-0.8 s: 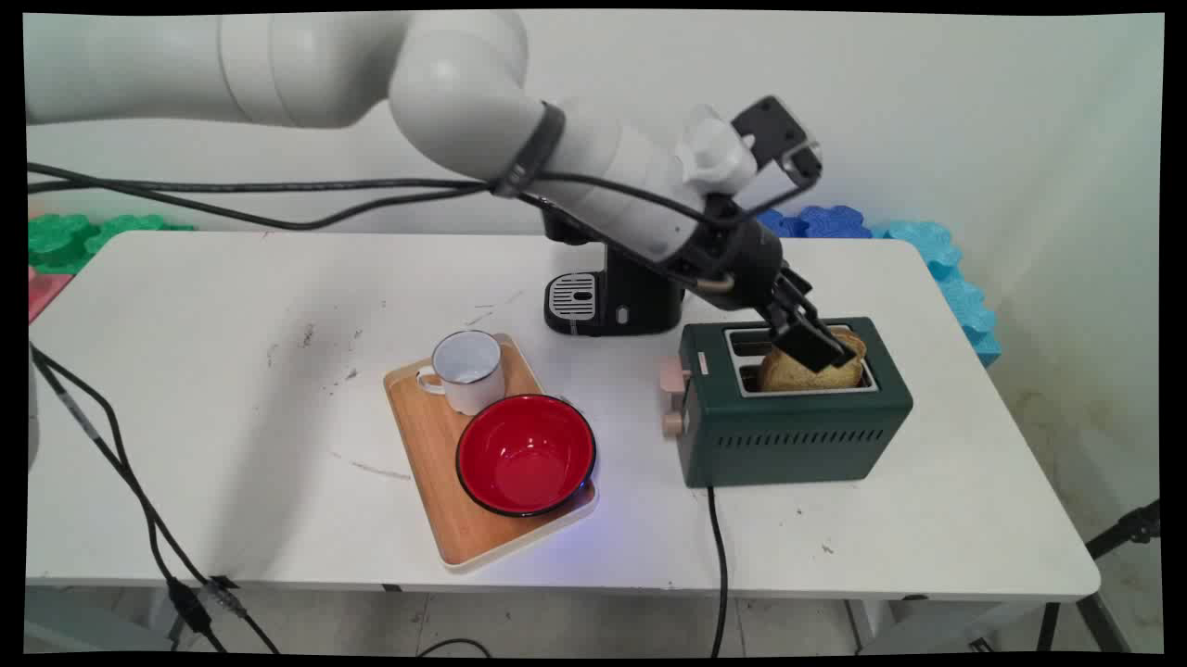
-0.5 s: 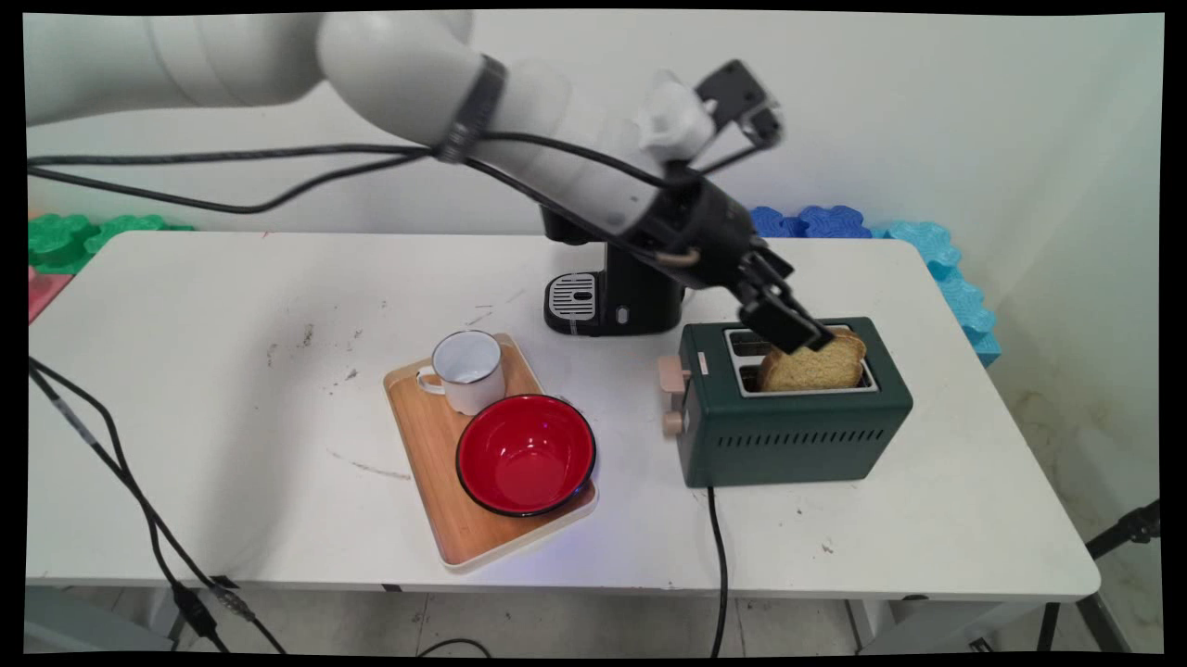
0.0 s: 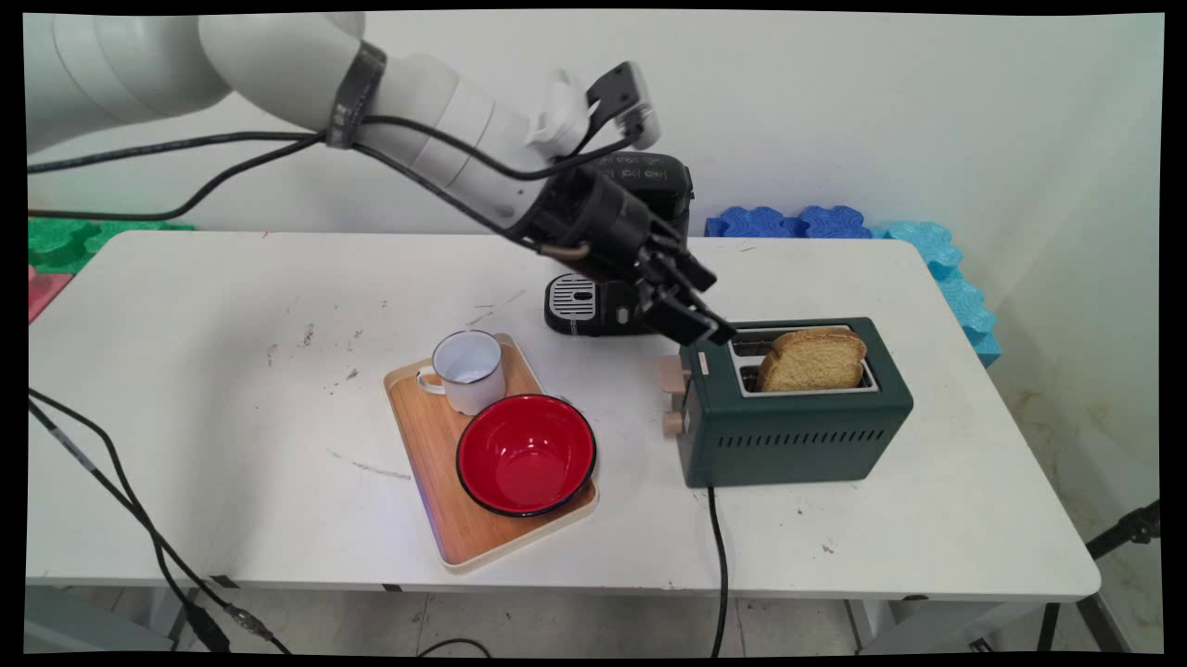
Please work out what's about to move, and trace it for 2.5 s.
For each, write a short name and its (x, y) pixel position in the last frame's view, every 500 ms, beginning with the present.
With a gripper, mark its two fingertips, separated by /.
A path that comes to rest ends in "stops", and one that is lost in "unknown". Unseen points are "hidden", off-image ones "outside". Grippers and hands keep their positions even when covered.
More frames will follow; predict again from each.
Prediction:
pink toaster lever: (671, 374) (671, 374) (671, 378) (671, 388) (670, 397) (670, 402)
black robot gripper: (729, 335)/(712, 280) (693, 346)/(692, 320) (671, 357)/(680, 350) (671, 370)/(680, 363) (671, 382)/(679, 376) (671, 389)/(679, 384)

